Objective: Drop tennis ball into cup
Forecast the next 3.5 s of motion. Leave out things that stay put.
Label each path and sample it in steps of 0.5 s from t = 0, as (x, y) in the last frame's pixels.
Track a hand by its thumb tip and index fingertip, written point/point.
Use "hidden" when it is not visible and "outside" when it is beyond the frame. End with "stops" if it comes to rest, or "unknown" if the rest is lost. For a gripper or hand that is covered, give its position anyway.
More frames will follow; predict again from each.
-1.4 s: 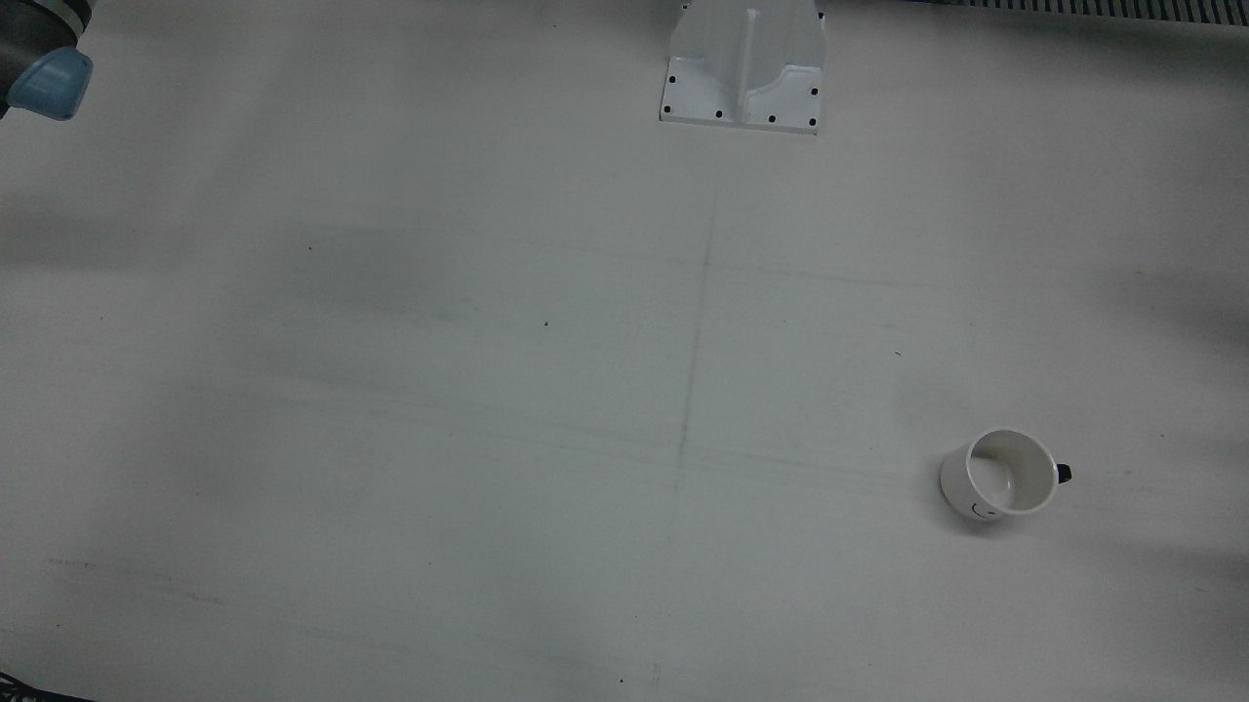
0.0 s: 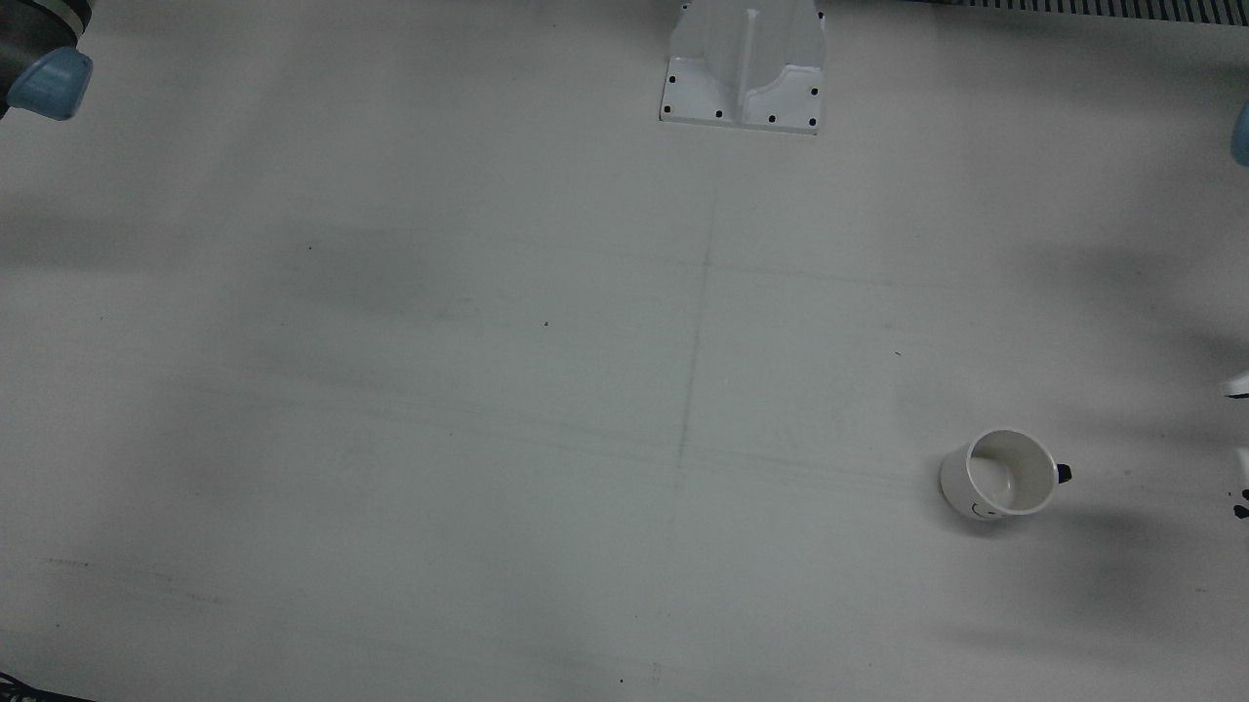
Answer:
yellow-green tennis ball: hidden hidden hidden (1044, 466) (1008, 468) (1001, 475) stops
white five-fingered robot hand: (1228, 388)/(1239, 456) (1147, 395)/(1148, 484) (1066, 402)/(1056, 512) (986, 409)/(964, 540) (1015, 419)/(1009, 564) (1034, 410)/(1028, 556) outside outside

